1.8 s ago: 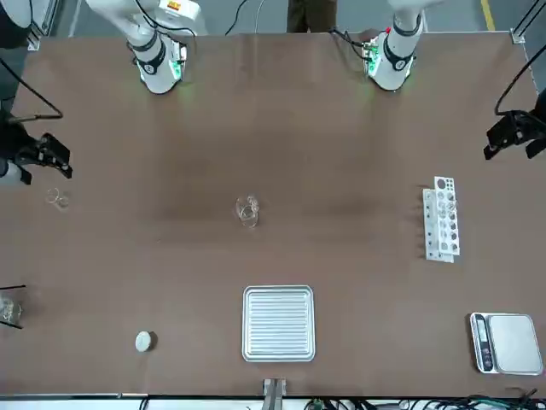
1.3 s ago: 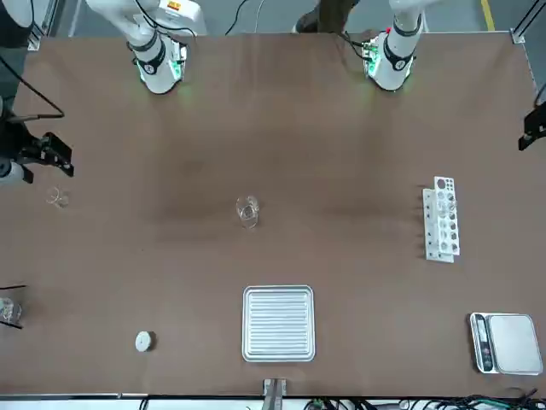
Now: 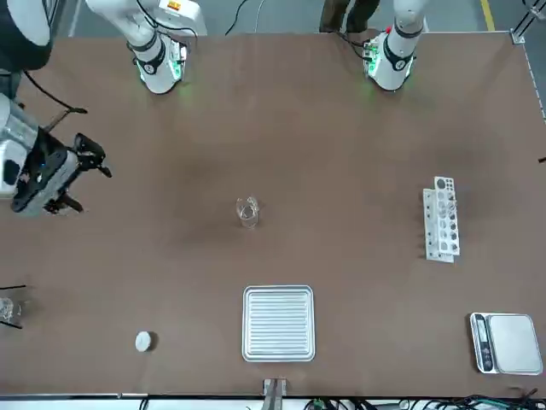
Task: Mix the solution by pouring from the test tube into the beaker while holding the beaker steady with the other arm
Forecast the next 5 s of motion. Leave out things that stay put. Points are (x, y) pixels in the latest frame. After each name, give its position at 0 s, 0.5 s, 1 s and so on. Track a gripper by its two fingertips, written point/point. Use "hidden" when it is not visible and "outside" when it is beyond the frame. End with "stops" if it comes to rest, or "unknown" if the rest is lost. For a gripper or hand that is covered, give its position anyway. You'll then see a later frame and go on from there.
left gripper: (111, 176)/(82, 210) (142, 205)/(128, 245) (166, 221)/(157, 261) (183, 226)/(177, 264) (204, 223)/(200, 259) (215, 212)/(212, 245) (222, 207)/(219, 240) (228, 204)/(225, 237) (235, 201)/(232, 234) (238, 201)/(236, 233) (241, 200)/(238, 233)
right gripper: (539, 161)/(544, 184) (508, 176)/(517, 212) (484, 184)/(488, 221) (464, 193)/(469, 227) (457, 201)/(462, 232) (451, 202)/(454, 228) (448, 203)/(450, 226) (445, 204)/(448, 225) (443, 205)/(445, 223) (440, 205)/(442, 220) (439, 206)/(441, 217)

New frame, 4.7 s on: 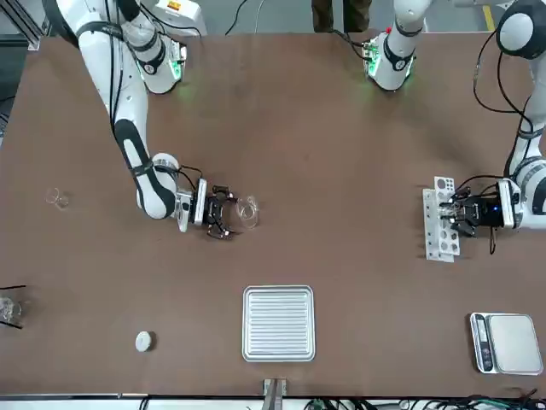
clear glass test tube: (447, 208) (448, 208) (449, 208) (450, 207) (451, 205) (452, 204) (451, 204) (450, 206) (448, 208) (420, 213) (392, 218)
left gripper: (240, 201)/(237, 233) (241, 200)/(239, 232) (243, 198)/(241, 230) (245, 196)/(243, 228) (245, 197)/(246, 226) stops
right gripper: (439, 205)/(441, 218) (439, 207)/(440, 216) (442, 206)/(443, 215) (445, 203)/(446, 212) (448, 199)/(449, 208) (450, 196)/(451, 205) (449, 196)/(450, 205) (447, 198)/(448, 207) (444, 200)/(445, 209) (414, 207)/(414, 217) (384, 214)/(383, 224)

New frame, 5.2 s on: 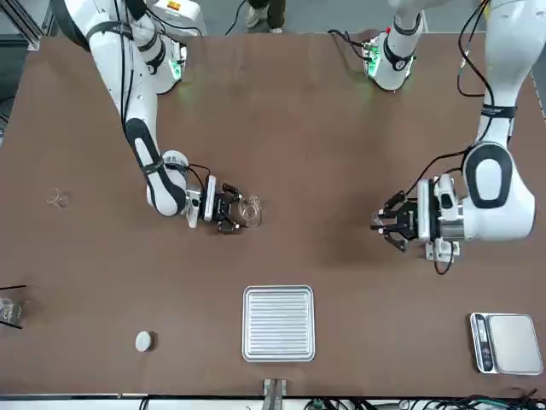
clear glass test tube: (381, 220) (345, 220) (314, 211) (296, 206) (282, 207) (276, 209) stops
right gripper: (372, 217)/(370, 227) (334, 216)/(332, 226) (300, 208)/(299, 218) (284, 203)/(283, 214) (273, 204)/(274, 214) (268, 207)/(269, 217) (267, 209)/(267, 219) stops

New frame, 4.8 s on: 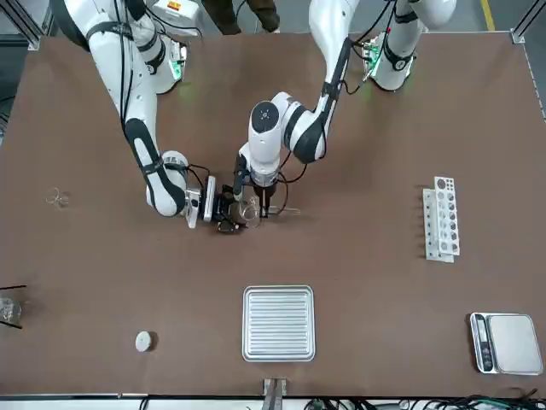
clear glass test tube: (276, 210) (276, 212) (276, 212) (277, 211) (277, 210) (278, 210) (277, 210) (275, 207) (282, 210) (311, 227) (341, 244)
right gripper: (264, 207)/(264, 217) (264, 208)/(264, 218) (265, 207)/(265, 218) (266, 207)/(266, 217) (267, 207)/(267, 217) (267, 207)/(268, 217) (267, 207)/(268, 217) (265, 203)/(266, 214) (272, 207)/(272, 218) (299, 224)/(299, 236) (326, 241)/(325, 253)

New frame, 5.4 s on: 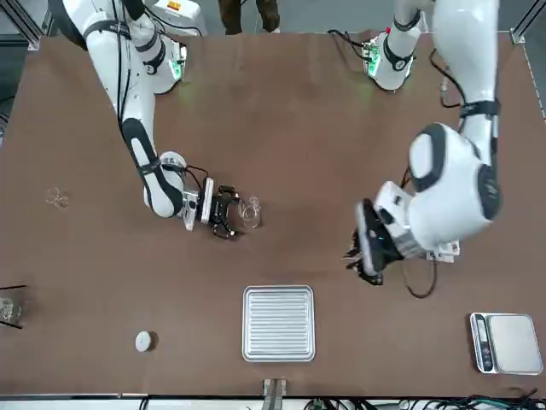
clear glass test tube: (365, 258) (406, 242) (428, 222) (443, 205) (452, 195) (452, 194) (455, 197) (458, 200) (458, 201) (454, 201) (453, 202)
left gripper: (244, 201)/(241, 233) (240, 205)/(236, 237) (229, 206)/(224, 238) (210, 211)/(204, 245) (195, 221)/(188, 257) (182, 237)/(172, 274) (161, 248)/(141, 281) (133, 244)/(106, 262) (110, 235)/(78, 245) (94, 221)/(59, 230) (82, 208)/(45, 216)
right gripper: (347, 255)/(346, 267) (395, 239)/(394, 251) (419, 217)/(418, 228) (442, 190)/(442, 199) (455, 175)/(455, 184) (456, 175)/(456, 183) (459, 178)/(460, 187) (461, 183)/(462, 192) (460, 187)/(461, 196) (454, 190)/(455, 198) (452, 192)/(453, 201)

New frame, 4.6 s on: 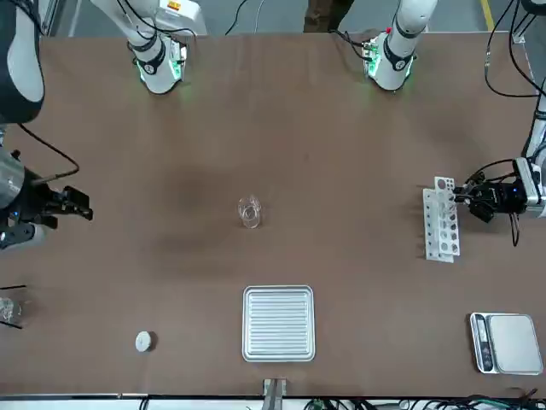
left gripper: (90, 219)/(55, 227) (80, 205)/(43, 213) (70, 191)/(30, 198) (62, 180)/(21, 186) stops
right gripper: (453, 190)/(454, 199) (452, 193)/(453, 201) (451, 195)/(451, 203) (449, 197)/(450, 206) (446, 201)/(447, 210) (443, 203)/(444, 214) (441, 204)/(442, 217) (438, 204)/(440, 220) (454, 194)/(457, 218) (475, 182)/(480, 216) (491, 172)/(497, 214)

